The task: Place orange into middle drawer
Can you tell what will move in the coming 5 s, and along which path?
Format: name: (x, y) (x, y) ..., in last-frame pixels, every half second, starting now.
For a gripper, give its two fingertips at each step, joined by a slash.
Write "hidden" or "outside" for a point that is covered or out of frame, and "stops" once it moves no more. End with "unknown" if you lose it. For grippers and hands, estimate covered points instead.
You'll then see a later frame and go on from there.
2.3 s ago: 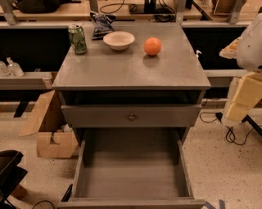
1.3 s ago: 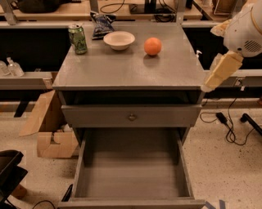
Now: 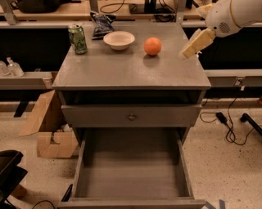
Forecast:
orange: (152, 47) (152, 47) (152, 47) (152, 47) (152, 47) (152, 47) (148, 46) (147, 46) (145, 45) (143, 42) (149, 27)
robot gripper with yellow fingers: (181, 57)/(197, 10) (168, 52)/(186, 15) (155, 48)/(175, 20) (147, 45)/(168, 23) (141, 44)/(163, 26) (137, 49)/(159, 32) (136, 52)/(151, 40) (137, 52)/(147, 42) (136, 51)/(144, 42) (134, 49)/(142, 40) (140, 36)/(149, 25)

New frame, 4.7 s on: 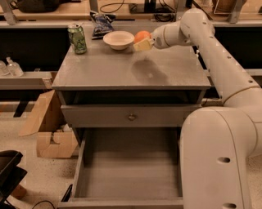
orange: (142, 40) (157, 22) (175, 24) (186, 42) (189, 76) (184, 110) (163, 141) (147, 161) (138, 170) (135, 172) (134, 172)
robot gripper with yellow fingers: (134, 47)/(142, 37) (147, 32)/(156, 20) (162, 35)/(173, 22) (173, 55)/(183, 39) (177, 87)/(187, 72) (173, 119)/(182, 106) (153, 150)/(160, 139) (139, 168)/(145, 159) (131, 176)/(137, 168) (127, 178)/(133, 170) (126, 178)/(133, 170)

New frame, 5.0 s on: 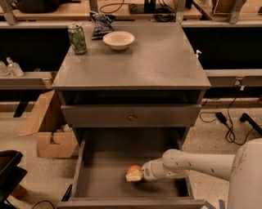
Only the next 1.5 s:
orange: (134, 172) (134, 173) (123, 181) (113, 189)
robot gripper with yellow fingers: (126, 178)/(133, 170) (126, 178)/(132, 170) (122, 179)/(137, 166) (119, 180)/(141, 161)

